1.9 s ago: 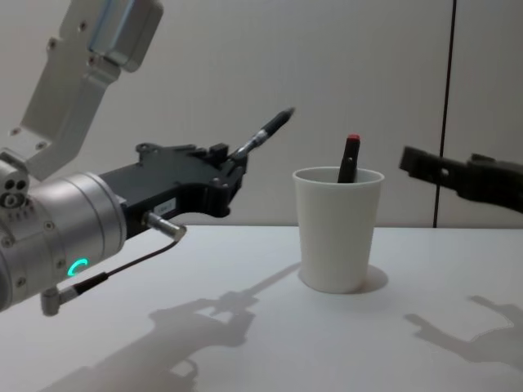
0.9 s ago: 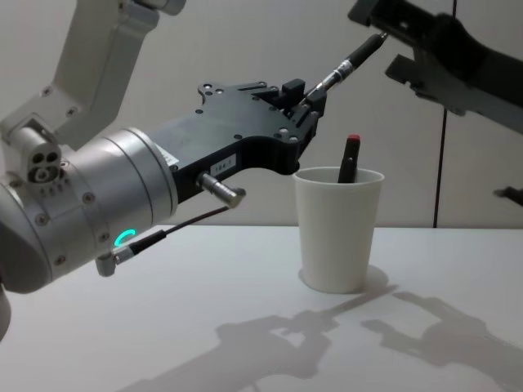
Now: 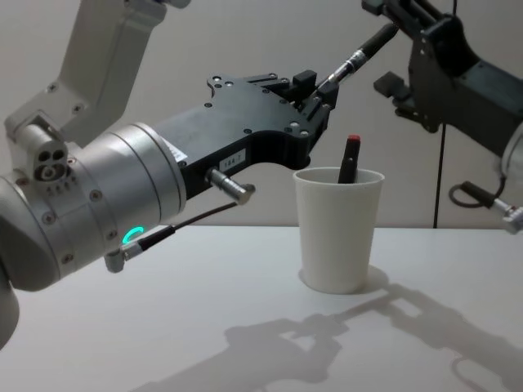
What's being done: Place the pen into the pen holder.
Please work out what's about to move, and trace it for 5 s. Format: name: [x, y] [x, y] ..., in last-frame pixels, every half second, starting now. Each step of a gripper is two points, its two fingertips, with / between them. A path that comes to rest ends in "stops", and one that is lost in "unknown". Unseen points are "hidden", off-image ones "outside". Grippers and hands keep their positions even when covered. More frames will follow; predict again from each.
black and silver pen: [348, 66] [349, 66] [349, 66] [350, 65] [351, 69] [352, 82] [352, 82] [353, 81] [357, 78] [361, 74] [371, 72]
left gripper: [312, 76]/[333, 87] [313, 76]/[333, 86] [313, 76]/[333, 86] [313, 76]/[333, 86] [313, 76]/[333, 86] [313, 77]/[333, 87] [313, 77]/[333, 87] [310, 75]/[336, 88] [298, 69]/[351, 96] [285, 62]/[366, 105] [285, 62]/[366, 104]
right gripper: [367, 4]/[380, 83] [338, 7]/[351, 88] [338, 14]/[350, 94] [338, 21]/[350, 96] [341, 40]/[346, 80] [346, 55]/[347, 70] [346, 55]/[347, 70] [347, 54]/[348, 69] [351, 49]/[354, 65] [355, 44]/[359, 60] [365, 39]/[368, 51]

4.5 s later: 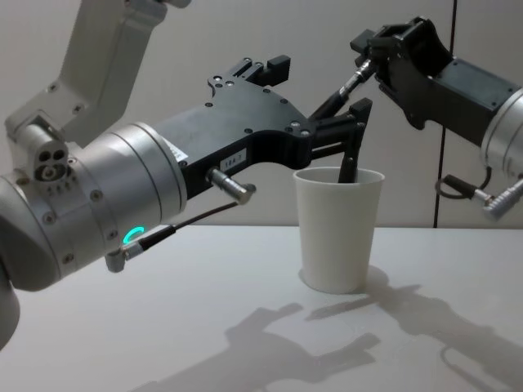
black and silver pen: [361, 74] [371, 72] [380, 70] [387, 69] [382, 70] [379, 81] [363, 155] [351, 207] stops
left gripper: [285, 62]/[366, 105] [285, 62]/[366, 104] [285, 61]/[366, 104] [285, 61]/[366, 104] [285, 62]/[366, 104] [285, 62]/[366, 105] [285, 62]/[366, 105] [285, 62]/[366, 105] [285, 62]/[366, 105] [278, 68]/[358, 109] [240, 95]/[316, 130]
right gripper: [355, 44]/[359, 60] [365, 39]/[368, 51] [374, 34]/[378, 42] [379, 30]/[384, 35] [370, 32]/[376, 36] [364, 38]/[370, 42] [352, 39]/[361, 44] [349, 38]/[359, 44] [387, 39]/[396, 45] [457, 54]/[466, 61] [452, 133]/[459, 144]

